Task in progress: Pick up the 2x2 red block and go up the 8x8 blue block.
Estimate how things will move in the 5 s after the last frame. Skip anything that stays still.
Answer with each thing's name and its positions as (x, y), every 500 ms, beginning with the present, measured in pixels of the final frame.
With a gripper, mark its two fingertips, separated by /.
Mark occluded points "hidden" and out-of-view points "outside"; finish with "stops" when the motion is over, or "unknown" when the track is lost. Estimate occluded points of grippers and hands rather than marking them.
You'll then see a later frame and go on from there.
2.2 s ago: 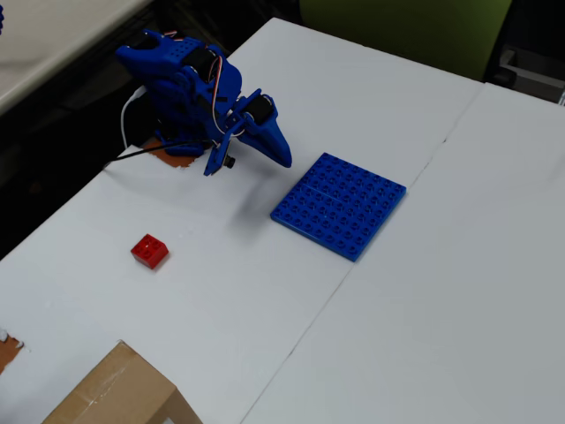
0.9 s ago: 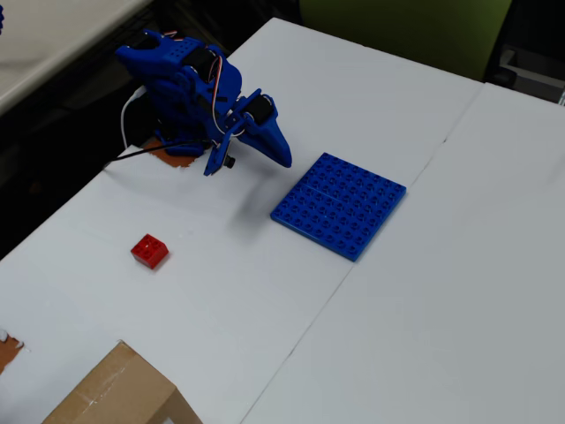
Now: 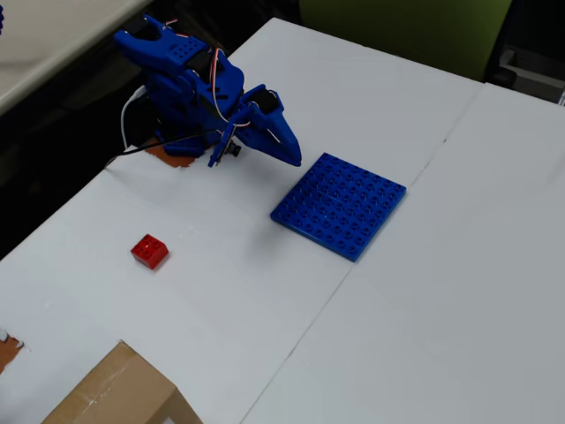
gripper: (303, 165)/(303, 165) (303, 145)/(317, 136) (226, 154)/(234, 146) (169, 184)/(179, 171) (148, 211)/(169, 188) (142, 240)/(168, 215) (138, 258)/(168, 230) (139, 264)/(165, 239) (139, 263)/(164, 240) (142, 264)/(162, 246) (145, 264)/(160, 248)

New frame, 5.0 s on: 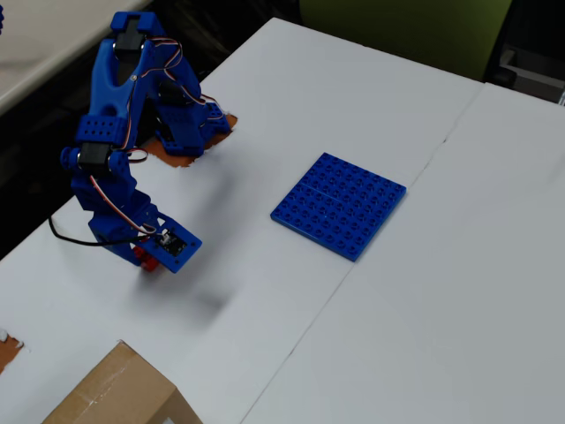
red 2x2 block: (149, 254) (181, 215) (222, 185) (263, 155) (293, 153) (321, 159) (334, 162) (335, 160) stops
gripper: (145, 264)/(160, 248) (179, 224)/(191, 207) (226, 183)/(229, 168) (268, 153)/(260, 142) (323, 171)/(308, 162) (339, 166)/(323, 158) (347, 165)/(330, 158) (352, 162)/(334, 155) (347, 160)/(329, 153) stops

